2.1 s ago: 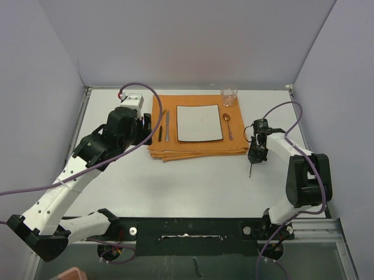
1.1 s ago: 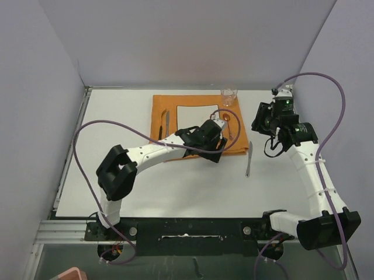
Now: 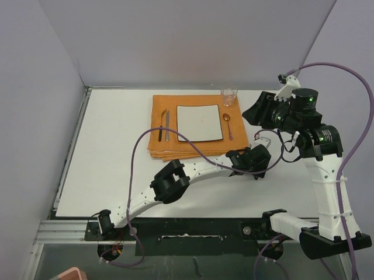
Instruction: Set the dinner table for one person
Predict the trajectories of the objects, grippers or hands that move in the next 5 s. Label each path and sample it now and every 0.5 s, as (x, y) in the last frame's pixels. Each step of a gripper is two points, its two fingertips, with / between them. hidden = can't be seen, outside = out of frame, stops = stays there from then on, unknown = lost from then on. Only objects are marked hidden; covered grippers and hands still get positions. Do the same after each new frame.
robot's left gripper: (252, 168)/(262, 172) (247, 168)/(248, 169) (237, 168)/(248, 173) (248, 169)/(258, 175) (246, 166)/(257, 171) (248, 164)/(259, 166) (244, 166)/(253, 165) (229, 168)/(234, 168) (191, 141)/(196, 143) (163, 138)/(169, 140) (143, 141)/(150, 142)
robot's right gripper: (244, 114)/(253, 115) (243, 113)/(253, 115) (242, 114)/(253, 115) (241, 113)/(252, 114) (240, 114)/(251, 114) (239, 113)/(250, 114) (238, 113)/(249, 114) (250, 120)/(262, 123) (263, 141)/(276, 149) (261, 168)/(263, 169) (260, 173)/(261, 174)

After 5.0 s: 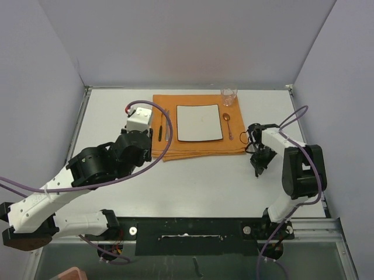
silver table knife: (254, 160) (254, 160) (254, 160) (254, 160) (254, 160) (254, 161) (253, 163) (243, 165) (219, 169) (195, 171) (194, 171)
robot's left gripper: (144, 141)/(150, 142) (129, 142)/(140, 144) (128, 141)/(140, 144) (124, 142)/(136, 144) (125, 139)/(137, 142) (126, 139)/(138, 142) (127, 137)/(140, 141) (130, 135)/(143, 139) (132, 135)/(145, 139) (131, 134)/(144, 138) (135, 133)/(150, 138)
robot's right gripper: (260, 173)/(261, 174) (251, 156)/(259, 160) (253, 150)/(262, 149) (250, 156)/(258, 155) (253, 169)/(261, 168) (253, 172)/(260, 171) (253, 174)/(255, 174) (245, 174)/(247, 174) (214, 179)/(216, 179) (191, 182)/(193, 182) (199, 189)/(200, 188)

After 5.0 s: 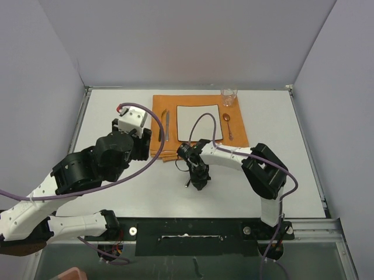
silver table knife: (194, 171) (194, 171) (194, 171) (194, 171) (196, 170) (200, 165) (210, 150) (220, 136) (229, 129) (224, 127) (224, 124)
robot's left gripper: (135, 133)/(150, 138) (153, 148)/(168, 155) (179, 165)/(191, 171) (186, 173)/(197, 180) (196, 170)/(198, 171) (196, 172)/(198, 173) (213, 144)/(215, 145) (219, 132)/(221, 133) (232, 126)/(234, 126) (223, 124)/(225, 124) (225, 123)/(227, 123)
robot's right gripper: (199, 189)/(200, 188) (224, 136)/(236, 137) (250, 127)/(264, 127) (246, 123)/(260, 120) (253, 120)/(267, 117) (256, 119)/(270, 117) (259, 109)/(275, 107) (264, 102)/(280, 100) (266, 103)/(283, 100) (266, 104)/(283, 101) (260, 108)/(276, 104)

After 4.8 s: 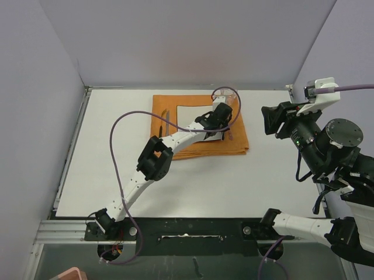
robot's left gripper: (223, 125)/(225, 125) (225, 120)/(227, 120) (223, 125)/(225, 125) (218, 121)/(228, 121) (195, 89)/(209, 92) (120, 123)/(122, 123) (109, 140)/(125, 138) (128, 152)/(139, 148) (139, 143)/(148, 138) (142, 141)/(148, 136) (143, 144)/(149, 139)
robot's right gripper: (261, 106)/(278, 103) (259, 109)/(276, 106) (257, 109)/(274, 106) (254, 113)/(272, 109) (256, 109)/(275, 108) (248, 124)/(250, 124) (240, 137)/(250, 139) (244, 141)/(254, 143) (247, 141)/(255, 144) stops

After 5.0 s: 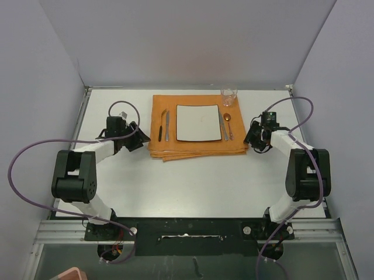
silver table knife: (223, 125) (223, 125) (224, 129) (223, 138) (223, 147) (224, 151) (225, 157) (224, 160) (224, 163) stops
orange cloth placemat: (198, 126) (198, 126) (198, 128) (197, 137) (196, 146) (197, 151) (197, 158) (196, 161) (196, 164) stops
square white plate: (199, 123) (199, 123) (199, 125) (197, 134) (197, 143) (198, 148) (198, 155) (198, 158) (197, 161) stops
clear drinking glass: (228, 97) (228, 97) (231, 99) (231, 107) (231, 114) (231, 117) (231, 123) (231, 125) (231, 128) stops
copper spoon: (229, 126) (229, 126) (229, 130) (229, 139) (229, 147) (230, 151) (230, 157) (230, 160) (230, 164) stops
silver table knife: (167, 126) (167, 126) (168, 127) (168, 136) (168, 146) (167, 151) (168, 158) (167, 160) (166, 164) stops
gold fork with dark handle: (161, 125) (161, 125) (162, 127) (166, 136) (169, 147) (169, 153) (170, 160) (169, 163) (169, 167) stops
robot's left gripper: (143, 144)/(149, 139) (145, 145)/(151, 140) (150, 143)/(151, 143) (156, 155)/(157, 154) (151, 165)/(152, 165) (148, 168)/(149, 168) (146, 178)/(147, 177) (145, 180)/(146, 180) (143, 184)/(144, 184) (136, 177)/(148, 174) (158, 160)/(166, 161)
robot's right gripper: (245, 142)/(253, 146) (244, 145)/(252, 148) (245, 147)/(246, 147) (239, 161)/(241, 162) (245, 168)/(247, 168) (248, 170)/(250, 170) (249, 177)/(251, 178) (249, 181)/(251, 182) (249, 184)/(251, 185) (244, 172)/(254, 175) (240, 152)/(249, 154)

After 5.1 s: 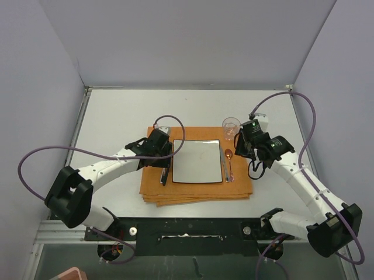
robot's right gripper: (239, 150)/(248, 152) (239, 143)/(248, 144) (241, 145)/(250, 146) (241, 145)/(251, 146) (242, 145)/(252, 146) (242, 145)/(252, 146) (243, 146)/(252, 146) (243, 146)/(253, 147) (243, 146)/(253, 146) (244, 143)/(254, 144) (246, 142)/(256, 142)

